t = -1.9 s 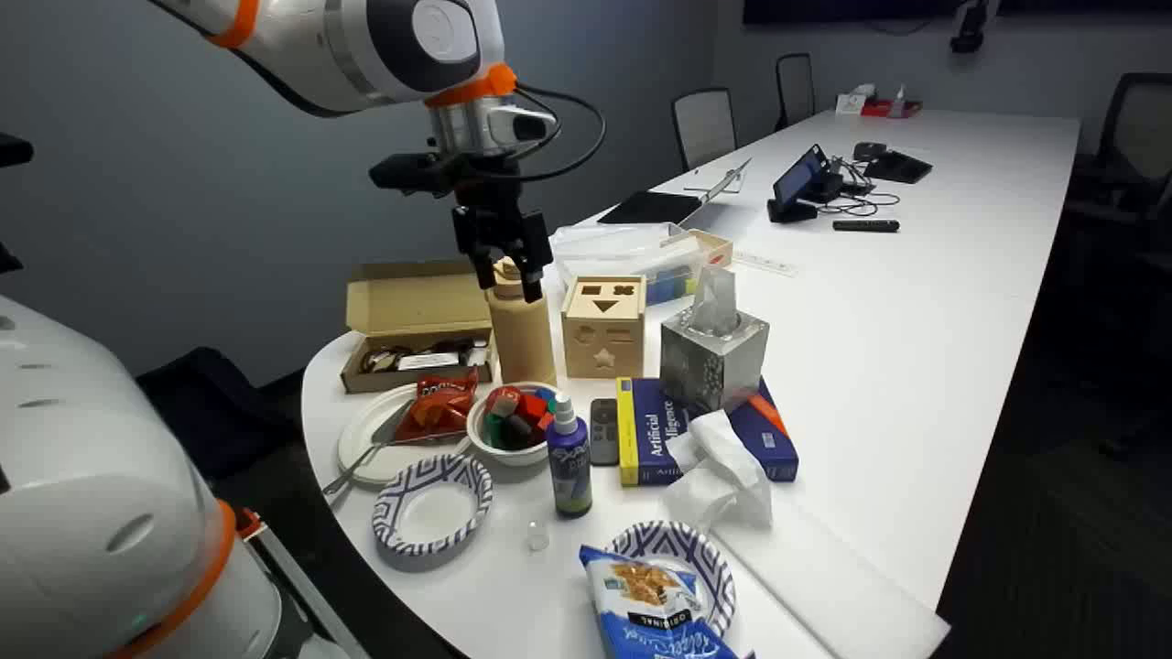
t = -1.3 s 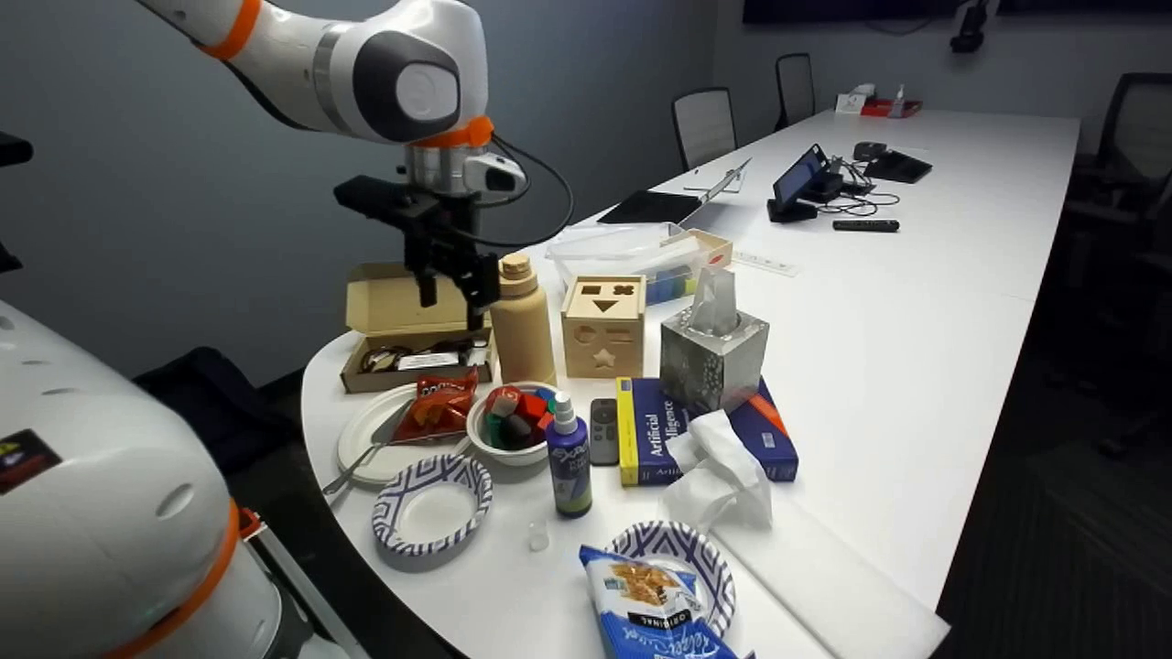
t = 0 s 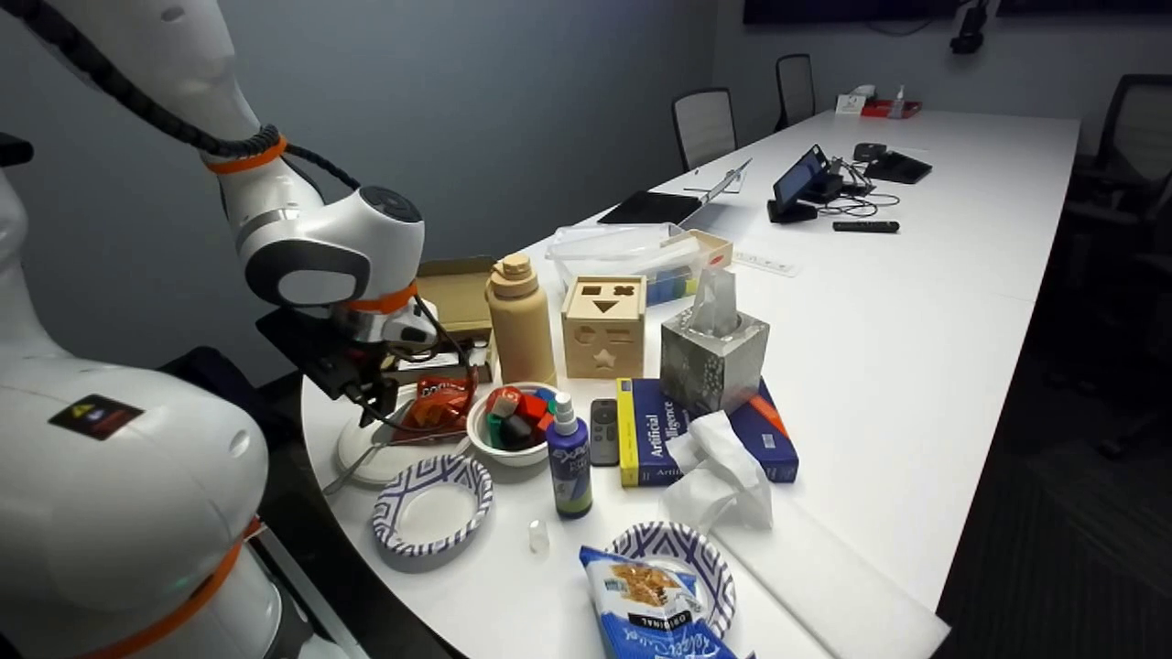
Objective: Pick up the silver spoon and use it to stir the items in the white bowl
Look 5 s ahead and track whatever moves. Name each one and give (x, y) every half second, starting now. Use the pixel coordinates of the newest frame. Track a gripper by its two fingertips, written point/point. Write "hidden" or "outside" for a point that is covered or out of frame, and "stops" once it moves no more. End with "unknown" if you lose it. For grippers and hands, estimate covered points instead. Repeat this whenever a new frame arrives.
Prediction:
gripper: (364, 422)/(325, 386) (370, 449)/(333, 414) (368, 467)/(334, 429) (367, 467)/(334, 426) (366, 465)/(334, 424) (371, 460)/(338, 419) (378, 455)/(345, 414) (374, 457)/(341, 415) (365, 454)/(333, 412) (357, 456)/(332, 417) (349, 449)/(341, 436)

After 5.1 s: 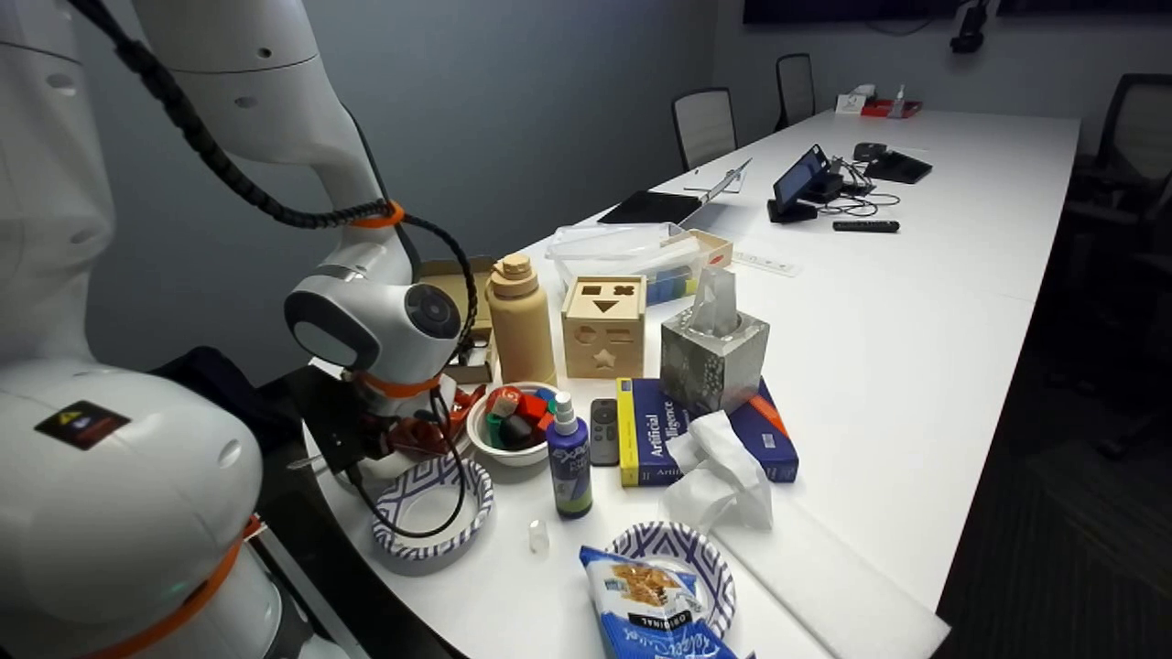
silver serving spoon: (368, 443) (368, 441) (389, 435) (410, 429) (432, 423) (417, 395) (409, 376) (437, 410) (477, 419) (503, 426) (507, 422)
white bowl of colorful blocks: (518, 423) (518, 423) (529, 425) (540, 426) (551, 428) stops
white paper plate: (401, 447) (399, 454) (410, 456) (422, 459) (434, 461) stops
red snack bag: (432, 427) (427, 432) (438, 436) (451, 439) (463, 443) stops
blue patterned paper bowl: (432, 509) (429, 519) (431, 530) (435, 540) (438, 551) stops
gripper: (347, 446)/(344, 441) (344, 439)/(343, 437) (346, 423)/(345, 421) (371, 432)/(370, 431) (412, 437)/(411, 435) (375, 360)/(374, 359) (396, 378)/(395, 378) (426, 421)/(425, 420) (465, 427)/(465, 427) (488, 434)/(487, 434) (492, 432)/(491, 431)

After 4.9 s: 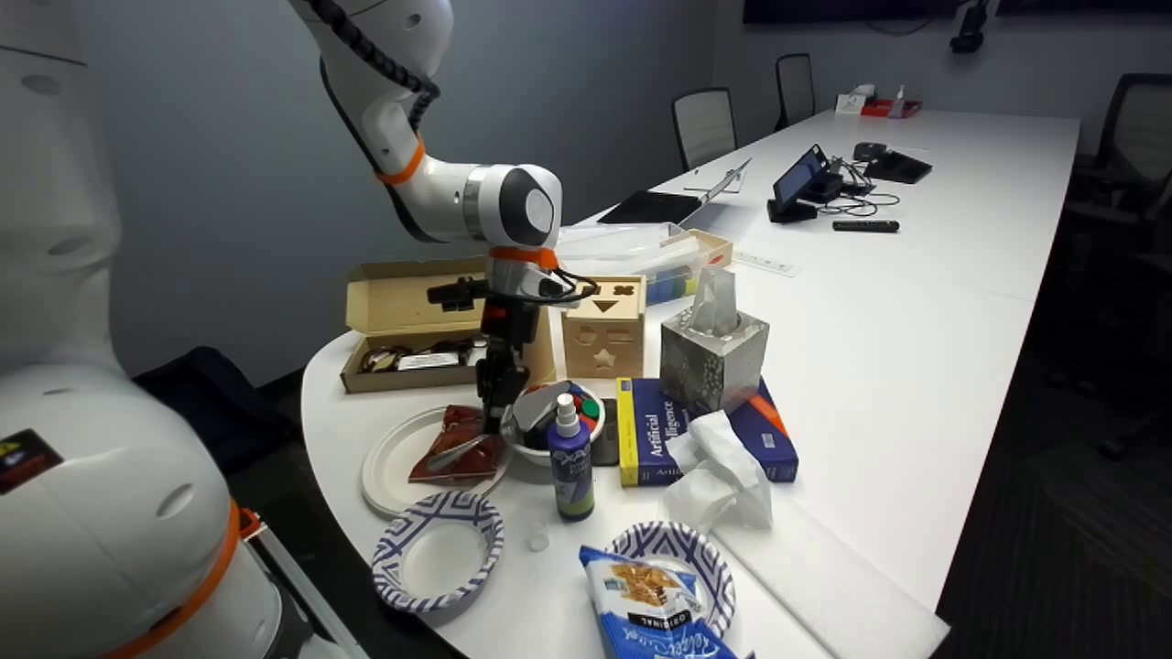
gripper: (492, 433)/(491, 433) (490, 413)/(489, 412) (496, 404)/(495, 403) (482, 431)/(481, 431) (460, 428)/(459, 427) (472, 419)/(471, 418) (486, 433)/(485, 432) (479, 441)/(479, 440) (480, 429)/(479, 429) (493, 419)/(492, 418) (476, 439)/(476, 438)

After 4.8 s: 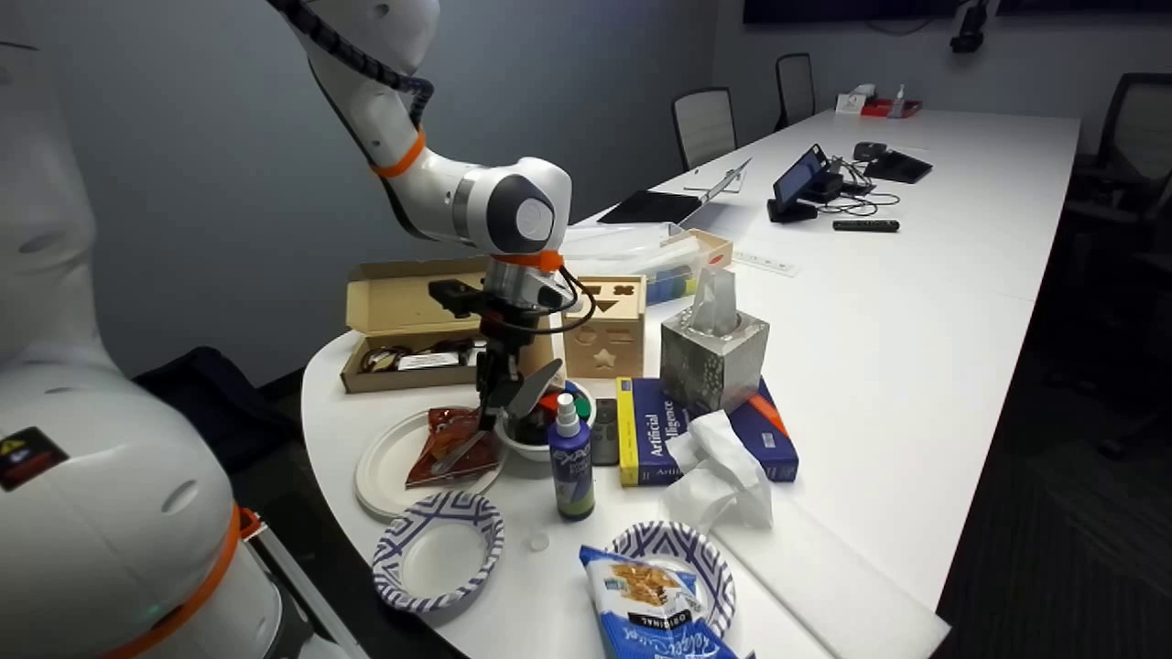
silver serving spoon: (504, 414) (487, 424) (485, 421) (484, 402) (484, 384) (427, 382) (391, 407) (382, 450) (390, 466) stops
gripper: (486, 429)/(485, 428) (467, 448)/(466, 447) (466, 438)/(465, 437) (476, 424)/(476, 423) (478, 400)/(477, 399) (411, 399)/(410, 398) (371, 424)/(370, 423) (379, 459)/(378, 459) (386, 477)/(384, 476) (417, 462)/(387, 456) (426, 409)/(382, 391)

